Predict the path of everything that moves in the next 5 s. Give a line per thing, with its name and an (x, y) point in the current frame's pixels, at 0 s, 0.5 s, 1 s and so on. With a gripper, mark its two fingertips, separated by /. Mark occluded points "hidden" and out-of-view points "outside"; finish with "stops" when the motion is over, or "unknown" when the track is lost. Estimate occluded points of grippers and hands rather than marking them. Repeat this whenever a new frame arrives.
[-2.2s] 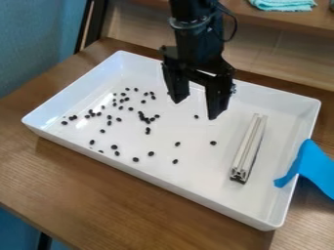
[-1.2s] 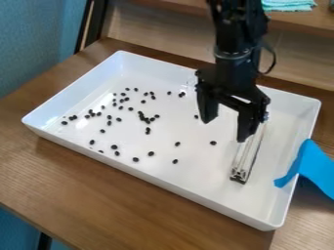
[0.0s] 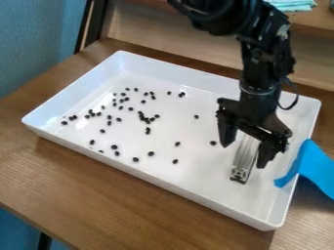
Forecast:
silver aluminium bar: (249, 148) (244, 146) (219, 138) (170, 122) (139, 111) (113, 105) (104, 94) (99, 83) (124, 76) (192, 80) (208, 99)
black beans: (129, 117) (128, 116) (126, 116) (123, 115) (114, 113) (103, 111) (101, 111) stops
black robot gripper: (226, 146)/(261, 167) (221, 153)/(245, 166) (198, 149)/(214, 158) (150, 133)/(166, 141) (120, 122)/(135, 129) (95, 114)/(109, 121) (85, 103)/(100, 110) (80, 92)/(95, 99) (104, 86)/(120, 93) (170, 91)/(187, 99) (188, 110)/(205, 118)

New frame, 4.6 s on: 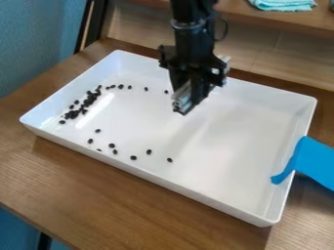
silver aluminium bar: (202, 85) (210, 103) (210, 113) (198, 109) (180, 101) (153, 96) (129, 93) (111, 91) (110, 82) (126, 73) (174, 113)
black robot gripper: (180, 95)/(197, 104) (190, 113)/(207, 121) (191, 123)/(207, 130) (179, 119)/(194, 126) (161, 111)/(176, 118) (134, 105)/(149, 112) (112, 102)/(127, 109) (95, 100)/(110, 106) (93, 92)/(108, 98) (107, 83)/(123, 90) (152, 125)/(170, 133)

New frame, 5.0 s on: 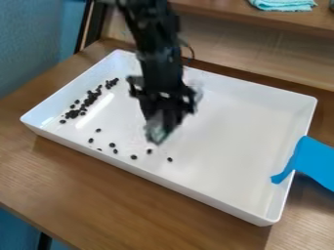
silver aluminium bar: (174, 113) (165, 137) (151, 139) (132, 135) (112, 131) (98, 124) (86, 120) (77, 117) (95, 101) (129, 85) (184, 90)
black beans: (93, 109) (93, 110) (92, 111) (90, 111) (89, 112) (86, 111) (85, 111) stops
black robot gripper: (152, 125)/(170, 133) (144, 151)/(161, 160) (129, 154)/(146, 164) (111, 150)/(127, 159) (93, 145)/(108, 153) (77, 137)/(90, 146) (63, 131)/(75, 140) (54, 128)/(65, 136) (72, 111)/(86, 119) (106, 94)/(122, 102) (162, 101)/(179, 109)

